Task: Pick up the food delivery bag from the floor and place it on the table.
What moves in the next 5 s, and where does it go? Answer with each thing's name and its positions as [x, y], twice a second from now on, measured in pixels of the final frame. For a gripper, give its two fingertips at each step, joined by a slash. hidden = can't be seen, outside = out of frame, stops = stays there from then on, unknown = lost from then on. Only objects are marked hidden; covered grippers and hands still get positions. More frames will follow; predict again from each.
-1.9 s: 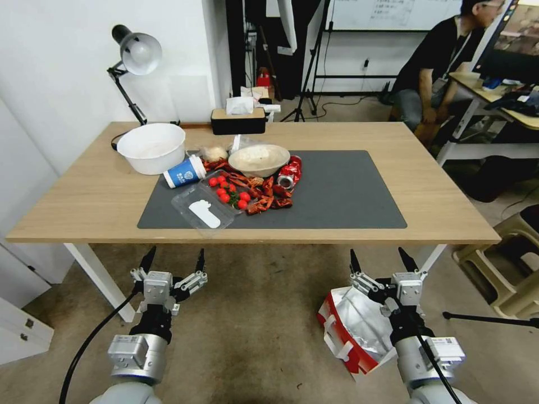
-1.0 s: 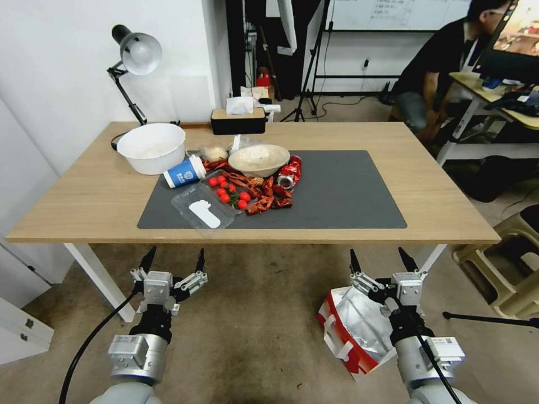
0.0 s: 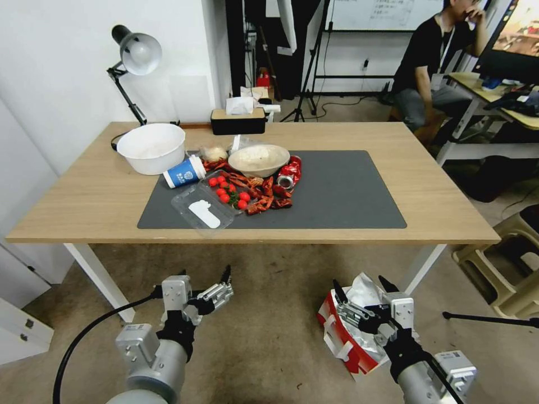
red and white delivery bag: [362, 327] [362, 327] [364, 325] [366, 323] [369, 321] [371, 319] [373, 317] [375, 315] [377, 313] [379, 311] [381, 308]

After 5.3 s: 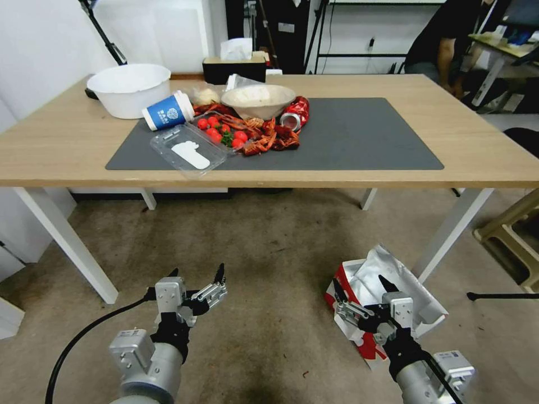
red and white delivery bag: [382, 306] [385, 304] [388, 301] [390, 299] [393, 296] [395, 293] [397, 291] [400, 287] stops
robot's right gripper: [380, 277]/[336, 280] [380, 277]/[336, 280] [379, 277]/[336, 280] [379, 277]/[336, 281] [378, 277]/[334, 280] [377, 277]/[334, 281] [377, 276]/[334, 279] [379, 276]/[335, 280] [380, 277]/[337, 281] [381, 276]/[337, 280] [397, 254]/[356, 262]

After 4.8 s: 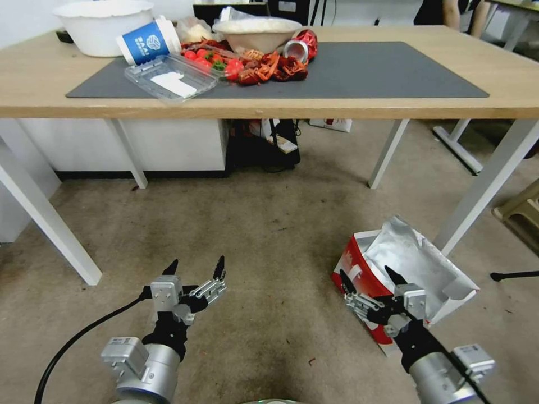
red and white delivery bag: [401, 285] [401, 285] [401, 285] [401, 285] [401, 285] [401, 285] [400, 286] [398, 285] [392, 282] [385, 297] [378, 313]
robot's right gripper: [386, 266]/[343, 270] [419, 237]/[381, 246] [424, 211]/[391, 222] [422, 208]/[393, 221] [411, 218]/[385, 232] [408, 219]/[383, 234] [399, 226]/[384, 235] [393, 233]/[393, 233] [379, 229]/[379, 229] [362, 225]/[362, 225] [356, 242]/[356, 242]

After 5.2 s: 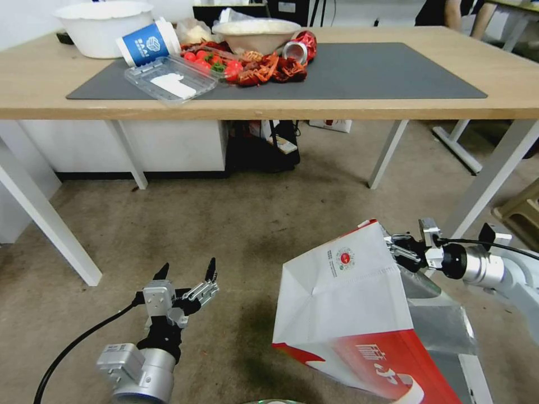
red and white delivery bag: [376, 319] [376, 329] [374, 335] [373, 338] [372, 340] [372, 341] stops
robot's left gripper: [171, 264]/[215, 259] [165, 264]/[209, 257] [164, 265]/[209, 258] [160, 265]/[205, 257] stops
robot's right gripper: [357, 242]/[357, 242] [357, 249]/[357, 249] [356, 252]/[356, 252] [356, 259]/[356, 259] stops

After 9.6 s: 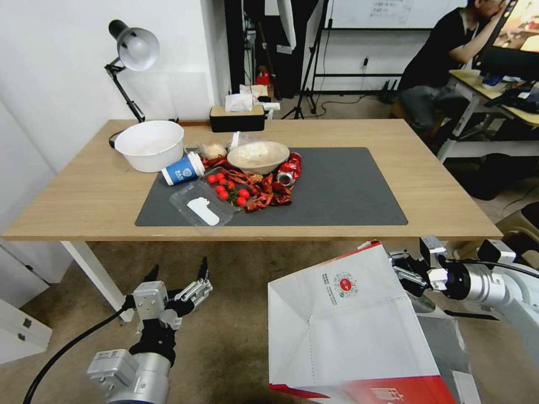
red and white delivery bag: [371, 348] [375, 337] [379, 325] [385, 249] [394, 182] [408, 159] [419, 143] [421, 145] [410, 145] [398, 144] [393, 143]
robot's right gripper: [354, 264]/[354, 264] [354, 264]/[354, 264] [355, 264]/[355, 264] [363, 250]/[364, 250] [415, 119]/[415, 119] [456, 88]/[456, 88] [478, 91]/[478, 91] [474, 98]/[474, 98] [479, 97]/[472, 91] [478, 101]/[455, 84] [457, 110]/[416, 113]

